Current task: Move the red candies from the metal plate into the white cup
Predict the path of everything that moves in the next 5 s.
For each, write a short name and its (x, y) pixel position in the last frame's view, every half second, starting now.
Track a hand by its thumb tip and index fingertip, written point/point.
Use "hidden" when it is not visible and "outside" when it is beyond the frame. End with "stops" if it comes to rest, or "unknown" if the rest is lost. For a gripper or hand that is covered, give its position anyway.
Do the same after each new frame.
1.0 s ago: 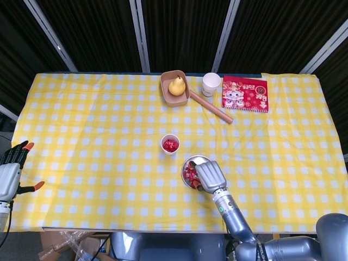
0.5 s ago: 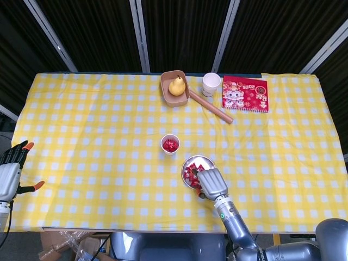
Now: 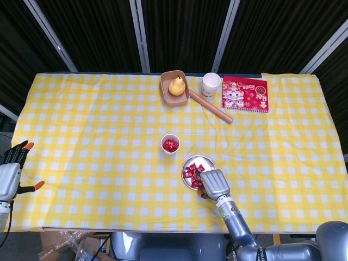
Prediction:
red wrapped candy: (196, 183) (196, 185) (193, 177) (181, 156) (171, 146) (170, 145) stops
right robot hand: (198, 190)/(196, 176) (196, 188)/(195, 180) (194, 178)/(192, 170) (182, 159)/(180, 151) (172, 150)/(170, 141) (170, 147)/(167, 137) (175, 150)/(171, 137) (187, 165)/(182, 151) (193, 178)/(190, 165) (193, 176)/(191, 164) (195, 175)/(193, 166)

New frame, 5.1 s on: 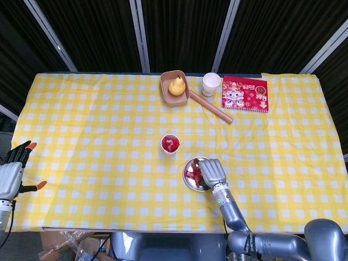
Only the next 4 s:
red wrapped candy: (196, 170) (198, 172) (192, 165) (177, 156) (171, 151) (168, 148) (167, 146) stops
right robot hand: (196, 175)/(194, 166) (197, 176)/(195, 169) (191, 167)/(189, 160) (176, 159)/(173, 152) (170, 153)/(168, 146) (167, 152)/(164, 142) (166, 151)/(159, 130) (186, 155)/(178, 128) (202, 158)/(194, 128)

